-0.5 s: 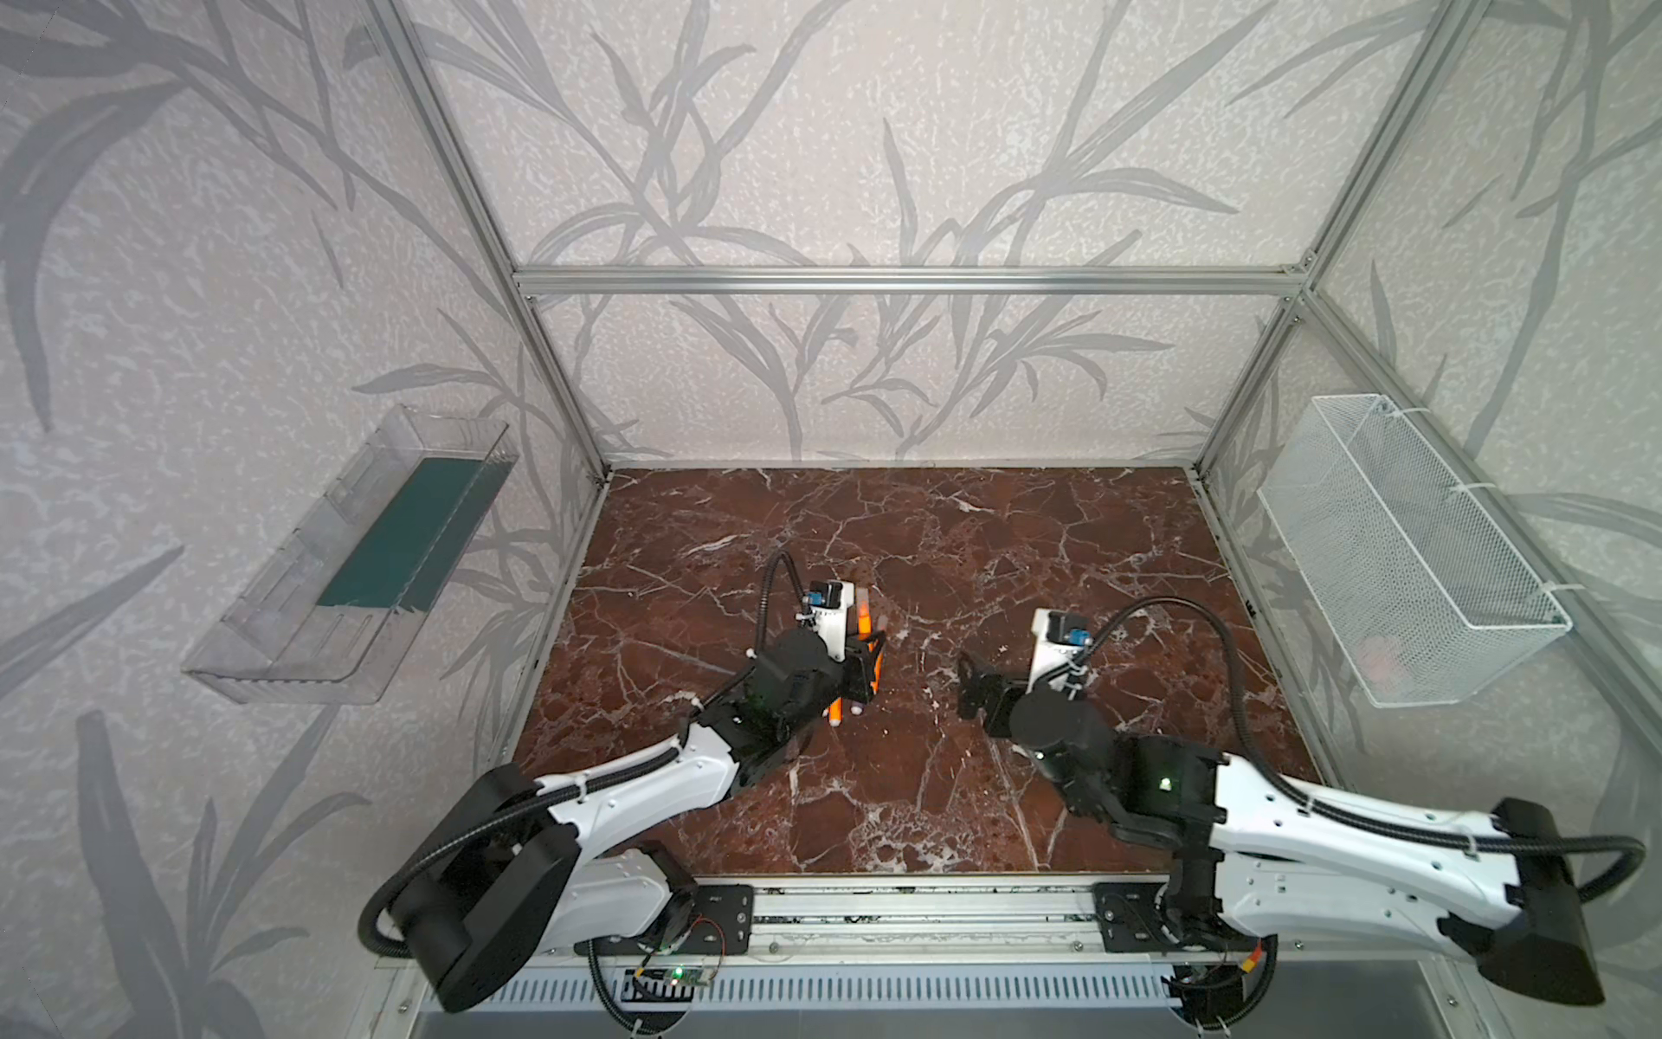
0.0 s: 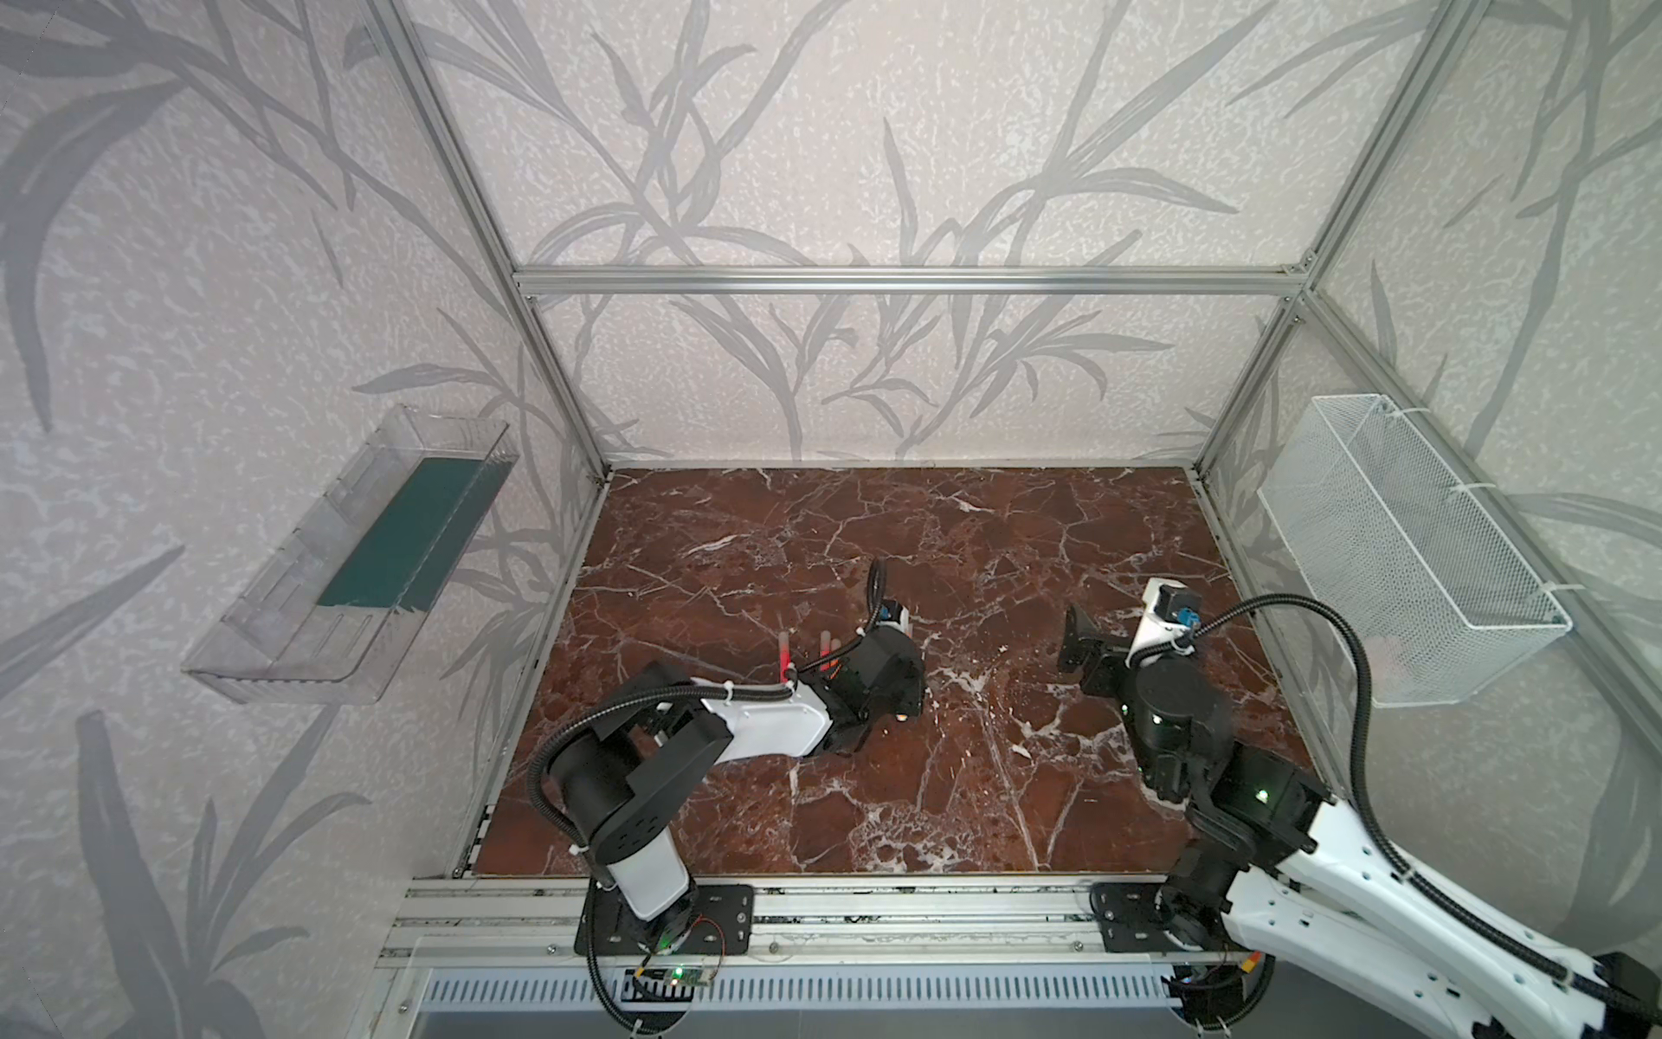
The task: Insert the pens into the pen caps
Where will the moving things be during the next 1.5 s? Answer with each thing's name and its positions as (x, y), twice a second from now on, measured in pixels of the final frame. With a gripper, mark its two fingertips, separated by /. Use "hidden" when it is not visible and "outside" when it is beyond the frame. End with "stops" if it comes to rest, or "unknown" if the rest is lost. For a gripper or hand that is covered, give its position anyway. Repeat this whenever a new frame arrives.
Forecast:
left gripper: (906, 673)/(922, 688) (917, 673)/(935, 678) (883, 623)/(901, 639) (725, 625)/(781, 623)

